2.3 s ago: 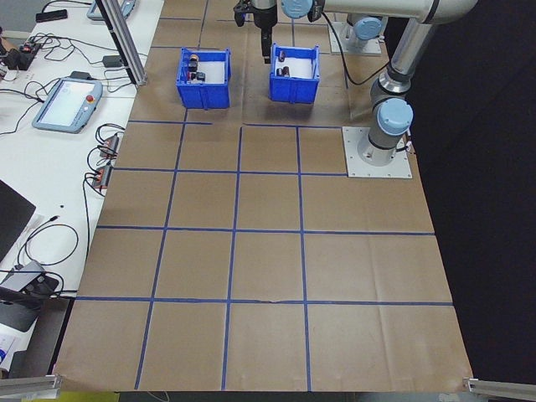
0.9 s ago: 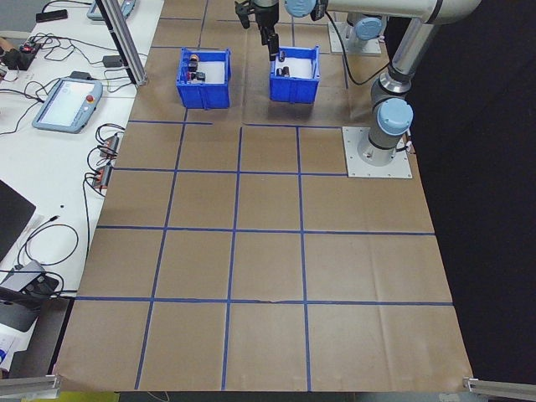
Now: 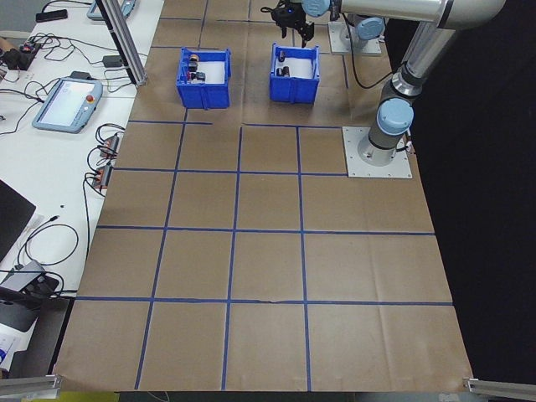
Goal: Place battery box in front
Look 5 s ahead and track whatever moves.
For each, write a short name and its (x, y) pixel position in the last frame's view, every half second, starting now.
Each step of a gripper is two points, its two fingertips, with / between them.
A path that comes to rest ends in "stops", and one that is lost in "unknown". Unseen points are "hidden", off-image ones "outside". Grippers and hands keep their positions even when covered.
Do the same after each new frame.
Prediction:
blue bin with dark cylindrical batteries: (294, 74) (294, 74) (294, 74) (294, 74) (295, 74) (294, 73) (288, 74) (280, 80) (257, 80) (229, 78) (206, 77)
blue bin with coloured push buttons: (204, 79) (204, 79) (204, 79) (204, 79) (204, 79) (204, 79) (202, 68) (196, 47) (206, 33) (219, 20) (231, 9)
left gripper: outside outside outside (218, 49)/(240, 49) (219, 65)/(240, 65) (222, 74)/(236, 74) (222, 58)/(227, 59) (215, 34)/(219, 34) outside outside outside
right gripper: (284, 38)/(304, 47) (290, 46)/(311, 54) (297, 55)/(318, 60) (303, 62)/(321, 65) (310, 65)/(320, 67) (313, 66)/(318, 67) (309, 66)/(314, 67) (303, 70)/(308, 71) (280, 71)/(285, 72) (251, 72)/(256, 73) (227, 71)/(233, 72)

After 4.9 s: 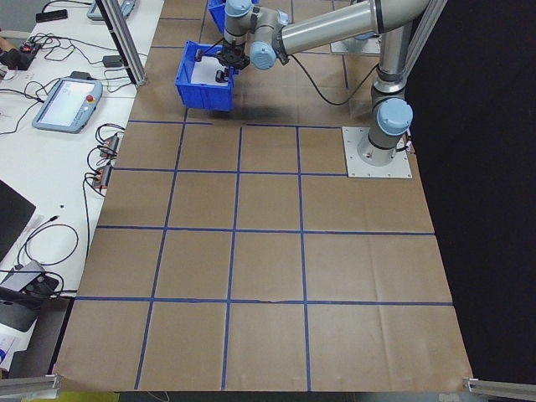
blue bin with coloured push buttons: (229, 9) (236, 7) (243, 5) (251, 7) (261, 18) (270, 28) (277, 40) (283, 53) (282, 60) (281, 65) (281, 68)
left gripper: outside outside outside outside outside (294, 17)/(298, 17) (297, 24)/(301, 24) (304, 38)/(308, 39) (303, 46)/(307, 47) (300, 53)/(305, 54) (299, 58)/(306, 59)
right gripper: (228, 72)/(233, 73) (224, 68)/(233, 70) (221, 63)/(232, 66) (224, 56)/(236, 61) (239, 46)/(245, 53) (253, 37)/(255, 44) (262, 35)/(263, 44) (268, 42)/(268, 51) (269, 46)/(270, 54) (269, 49)/(270, 57) (268, 51)/(269, 60)

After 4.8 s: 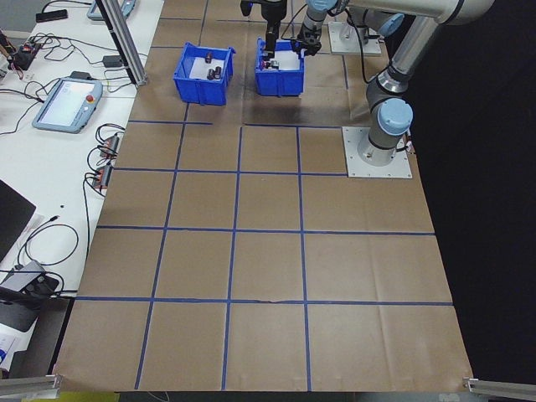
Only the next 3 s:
left gripper: (299, 57)/(304, 58) (298, 58)/(309, 60) (291, 51)/(305, 52) (279, 36)/(295, 38) outside outside outside

